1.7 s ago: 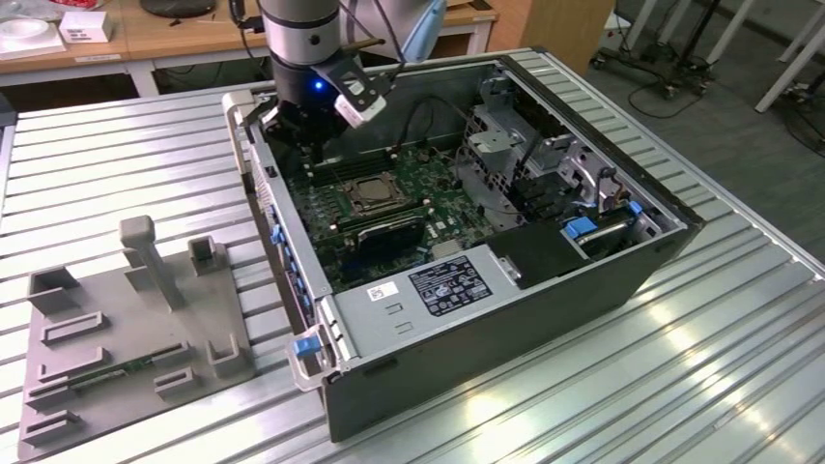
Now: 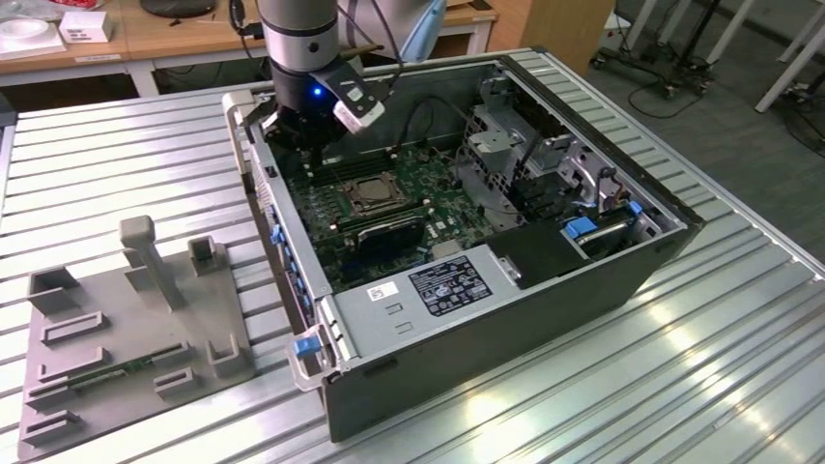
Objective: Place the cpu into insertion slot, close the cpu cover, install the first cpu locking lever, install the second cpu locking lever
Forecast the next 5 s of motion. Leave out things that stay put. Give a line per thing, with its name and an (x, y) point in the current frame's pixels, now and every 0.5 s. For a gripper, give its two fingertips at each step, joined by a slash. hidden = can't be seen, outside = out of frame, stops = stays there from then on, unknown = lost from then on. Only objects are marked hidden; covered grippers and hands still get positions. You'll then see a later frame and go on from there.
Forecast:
metal cpu locking lever: (335, 173) (335, 173) (335, 172) (336, 171) (339, 169) (343, 166) (349, 165) (357, 166) stops
gripper: (318, 164)/(318, 164) (319, 164)/(318, 164) (320, 163)/(320, 163) (325, 162)/(324, 162) (331, 160)/(331, 160) (338, 159)/(337, 159) (343, 157)/(342, 158) stops

